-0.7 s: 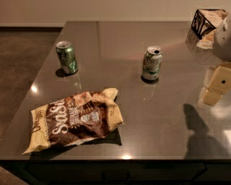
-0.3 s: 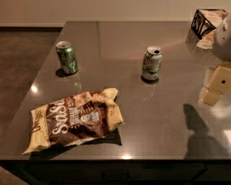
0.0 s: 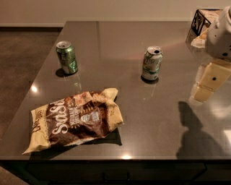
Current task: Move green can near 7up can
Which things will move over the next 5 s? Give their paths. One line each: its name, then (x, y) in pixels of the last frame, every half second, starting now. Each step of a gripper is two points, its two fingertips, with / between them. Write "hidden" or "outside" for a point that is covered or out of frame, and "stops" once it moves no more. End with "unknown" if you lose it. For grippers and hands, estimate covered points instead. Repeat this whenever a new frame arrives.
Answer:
green soda can: (67, 58) (67, 58) (67, 58) (67, 58) (67, 58) (67, 58) (67, 58) (67, 58) (67, 58) (69, 56) (81, 49)
robot gripper: (195, 103)/(199, 78) (167, 90)/(173, 67) (141, 80)/(150, 59) (117, 72)/(128, 53) (95, 65)/(107, 48) (78, 63)/(90, 47) (63, 63)/(76, 47) (52, 64)/(66, 48) (54, 61)/(65, 49) (60, 57)/(68, 48) (72, 49)/(79, 42)

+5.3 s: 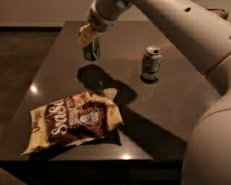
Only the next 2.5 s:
green soda can: (90, 44) (105, 42) (117, 44) (127, 47) (135, 51) (140, 54)
robot gripper: (82, 44)/(88, 37) (98, 43)/(104, 35) (111, 44)/(117, 36) (121, 47)/(127, 39) (129, 50)/(136, 43) (132, 52)/(140, 44)

